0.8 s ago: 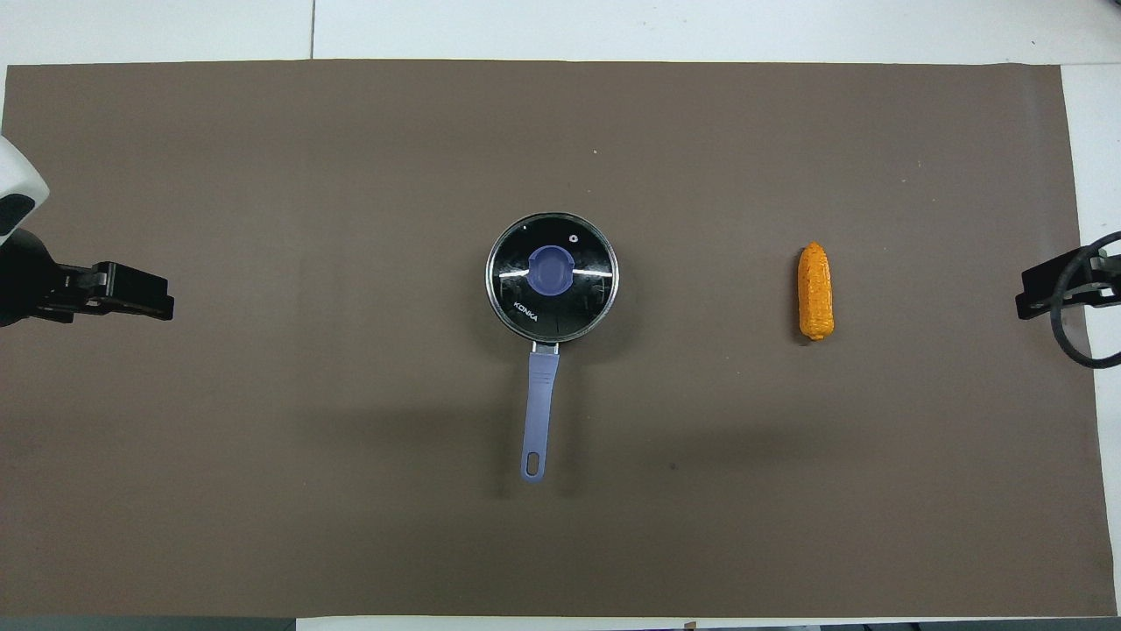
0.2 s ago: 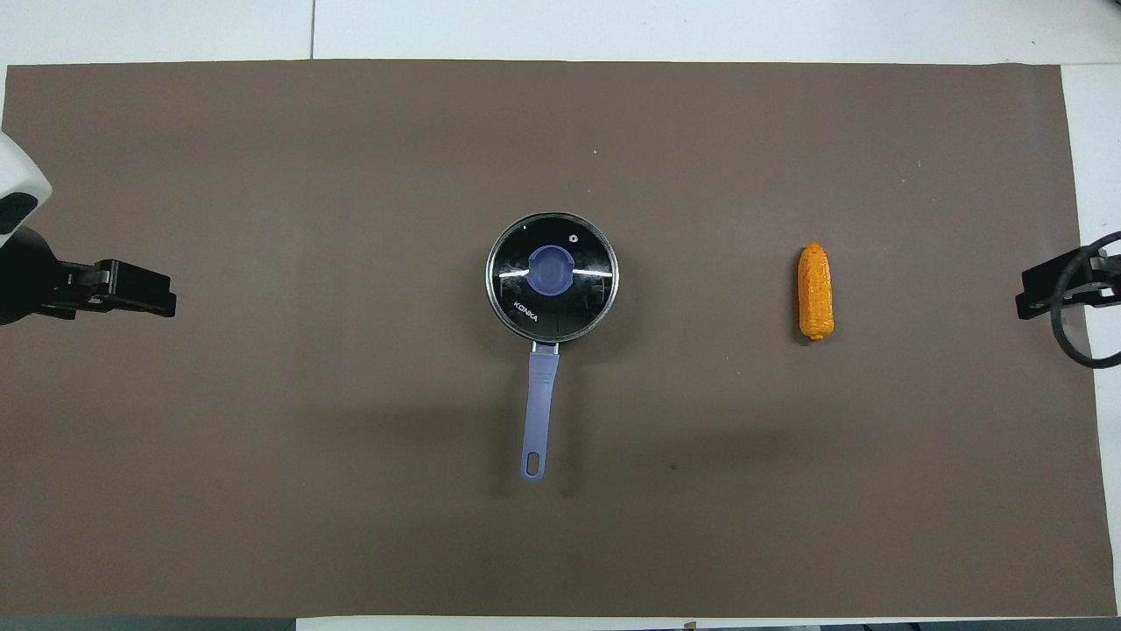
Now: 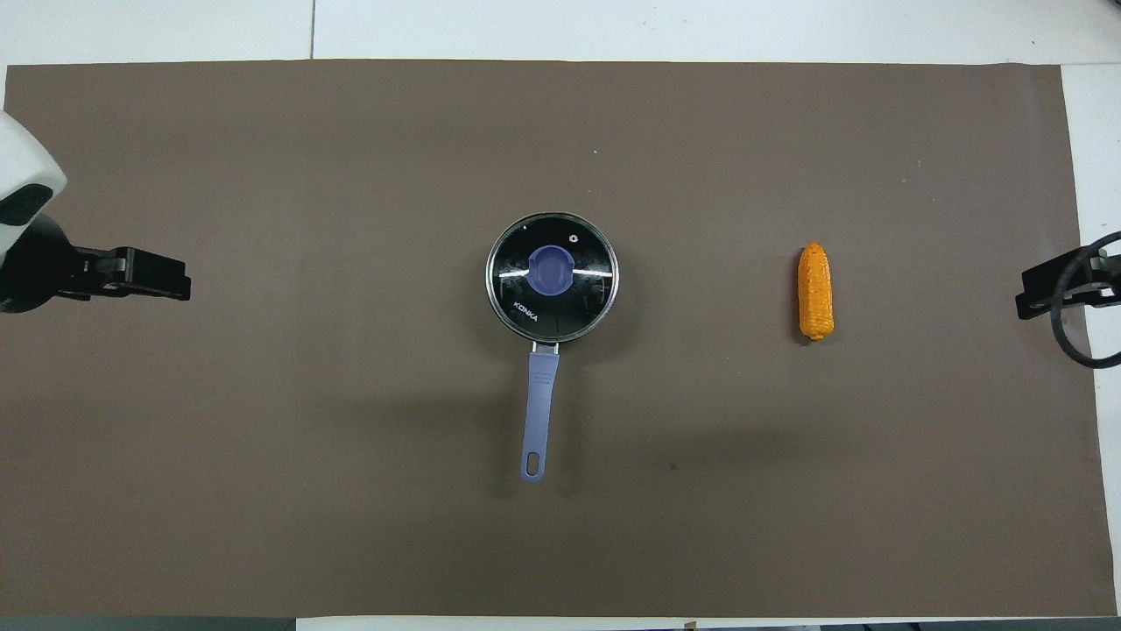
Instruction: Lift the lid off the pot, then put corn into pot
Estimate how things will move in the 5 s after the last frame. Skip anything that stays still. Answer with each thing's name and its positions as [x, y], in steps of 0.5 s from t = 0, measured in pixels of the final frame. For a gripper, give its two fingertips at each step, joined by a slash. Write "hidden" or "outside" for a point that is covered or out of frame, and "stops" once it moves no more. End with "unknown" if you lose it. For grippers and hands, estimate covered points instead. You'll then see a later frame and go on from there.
glass lid with blue knob: [552, 277] [552, 277] [552, 277] [552, 277] [552, 277] [552, 277] [552, 277] [551, 277] [545, 276] [438, 250] [284, 224]
orange corn cob: [815, 291] [815, 291] [815, 291] [815, 291] [815, 291] [810, 287] [816, 270] [823, 262] [809, 258] [728, 258] [615, 265]
robot's left gripper: [182, 285]/[88, 286] [397, 272]/[312, 268] [549, 263]/[475, 265] [584, 265]/[513, 274] [587, 262]/[517, 271] [587, 265]/[518, 273] [577, 265]/[524, 271] [573, 265]/[527, 270] [568, 262]/[521, 267] [490, 239]/[438, 246] [276, 208]/[224, 207]
robot's right gripper: outside/[1027, 307] [1104, 266]/[1003, 265] [939, 259]/[865, 260] [868, 305]/[806, 307] [852, 302]/[794, 304] [819, 299]/[793, 300] [831, 274]/[804, 275] [840, 274]/[810, 277] [834, 267]/[803, 270] [759, 269]/[727, 270] [606, 280]/[575, 278]

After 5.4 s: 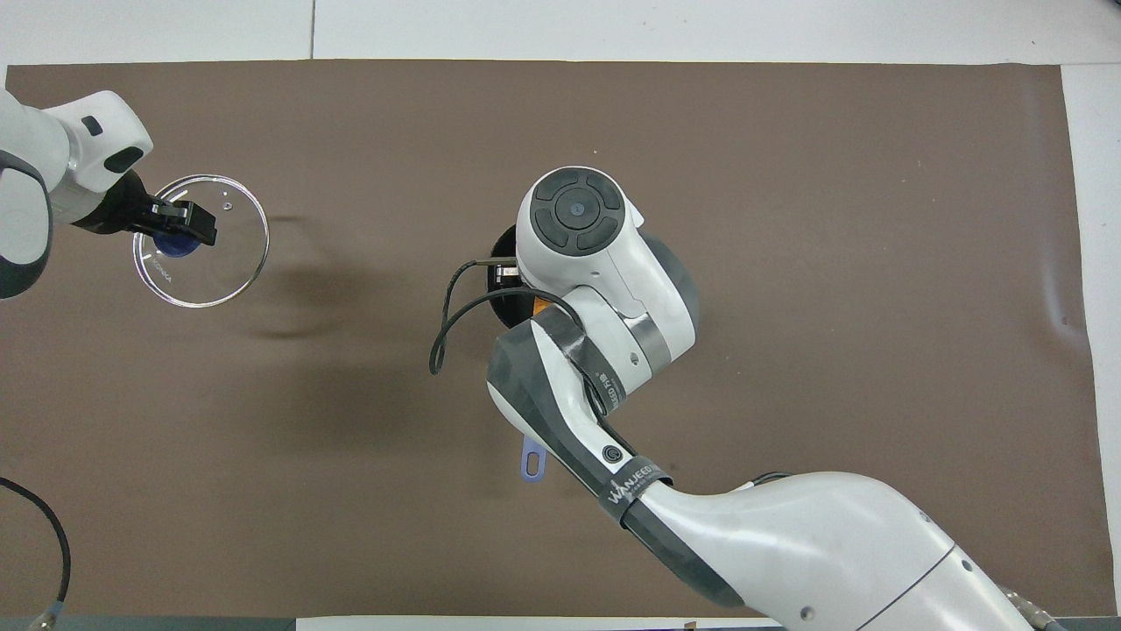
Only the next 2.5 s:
glass lid with blue knob: [201, 240] [231, 277] [240, 287] stops
robot's left gripper: [207, 233]/[161, 229] [241, 274]/[199, 270] [250, 279]/[195, 273] [200, 242]/[128, 235] [131, 274]/[42, 273] [145, 287]/[53, 288]
robot's right gripper: [565, 287]/[537, 286] [570, 289]/[543, 288] [604, 260]/[540, 257] [785, 228]/[700, 223] [954, 274]/[858, 271] [1112, 283]/[1009, 279]

